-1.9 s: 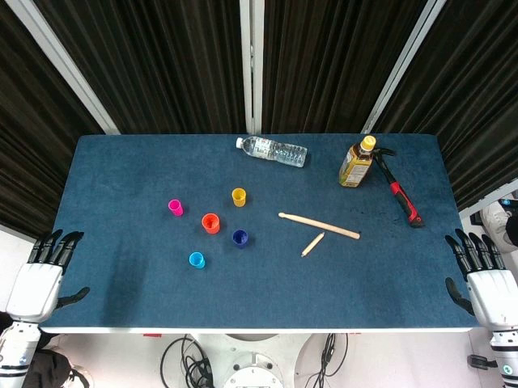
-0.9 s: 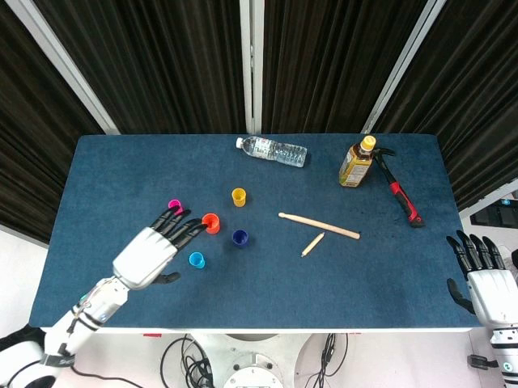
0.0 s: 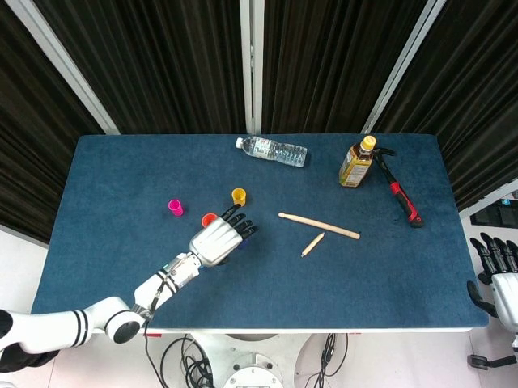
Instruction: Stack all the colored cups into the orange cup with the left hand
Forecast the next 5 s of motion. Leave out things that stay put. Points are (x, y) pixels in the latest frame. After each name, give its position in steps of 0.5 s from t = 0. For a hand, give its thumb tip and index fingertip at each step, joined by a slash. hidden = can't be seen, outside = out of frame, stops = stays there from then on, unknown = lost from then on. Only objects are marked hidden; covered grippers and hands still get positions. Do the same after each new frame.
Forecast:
dark blue cup: (240, 238) (240, 238) hidden (240, 238) (239, 235) (229, 223) (214, 218) (212, 219) stops
left robot hand: (227, 259)/(257, 229) (229, 255)/(254, 230) (235, 251)/(257, 232) (235, 248)/(253, 232) (235, 246)/(251, 229) (225, 235)/(240, 217) (211, 228)/(224, 208) (208, 229)/(224, 206) (216, 218)/(233, 193) (237, 210)/(255, 182) (235, 208)/(253, 181)
right robot hand: (469, 283)/(472, 239) (472, 283)/(474, 239) (474, 284)/(477, 239) (474, 284)/(475, 240) (473, 284)/(475, 240) (470, 284)/(471, 240) (467, 284)/(466, 241) (468, 285)/(468, 242) (467, 285)/(466, 241) (463, 285)/(461, 241) (463, 286)/(461, 243)

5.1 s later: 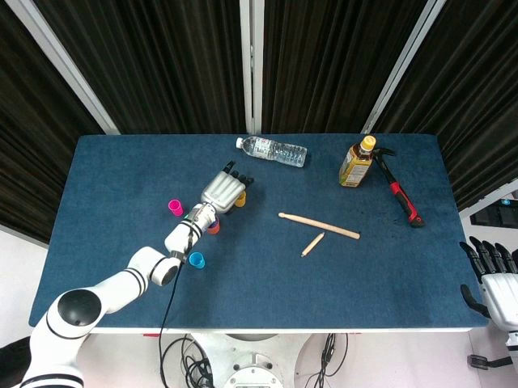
yellow cup: (239, 197) (239, 197) (240, 196) (242, 190) (232, 207) (214, 218) stops
left robot hand: (233, 208)/(252, 181) (233, 205)/(249, 185) (235, 203)/(248, 185) (239, 198)/(250, 177) (228, 215)/(242, 195) (210, 227)/(224, 205) (207, 229)/(221, 208) (204, 230)/(224, 200) (186, 248)/(204, 217) (176, 276)/(193, 247) (188, 276)/(205, 247)
right robot hand: (464, 286)/(461, 243) (463, 286)/(460, 243) (466, 286)/(464, 243) (469, 287)/(468, 243) (466, 285)/(465, 242) (469, 286)/(469, 242) (469, 288)/(469, 244) (468, 287)/(467, 243) (472, 284)/(474, 239) stops

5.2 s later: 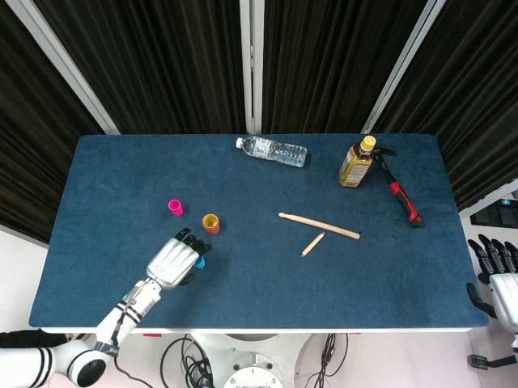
light blue cup: (197, 260) (197, 260) (197, 260) (197, 260) (199, 252) (207, 234) (209, 224) stops
left robot hand: (193, 276)/(210, 247) (190, 276)/(208, 249) (193, 270)/(208, 250) (194, 269)/(208, 250) (197, 262)/(209, 243) (206, 243)/(217, 224) (208, 233)/(219, 213) (207, 229)/(219, 208) (200, 224)/(214, 196) (187, 219)/(201, 186) (172, 216)/(182, 187)
right robot hand: (469, 285)/(469, 241) (471, 286)/(472, 242) (470, 287)/(472, 243) (471, 288)/(473, 243) (471, 288)/(472, 243) (466, 288)/(466, 243) (464, 288)/(462, 244) (464, 289)/(463, 244) (464, 288)/(463, 244) (460, 288)/(458, 244) (453, 287)/(450, 242)

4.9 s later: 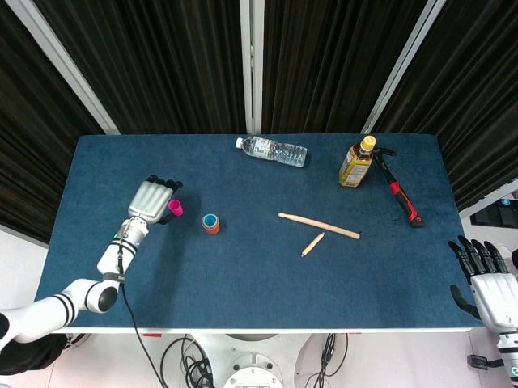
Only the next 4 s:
pink cup: (176, 208) (176, 208) (176, 207) (180, 207) (190, 206) (207, 216) (209, 217) stops
left robot hand: (172, 216)/(181, 185) (172, 217)/(183, 192) (175, 217)/(185, 195) (179, 215)/(189, 195) (190, 214)/(198, 195) (208, 224)/(216, 205) (209, 224)/(219, 205) (206, 226)/(217, 203) (194, 230)/(213, 187)

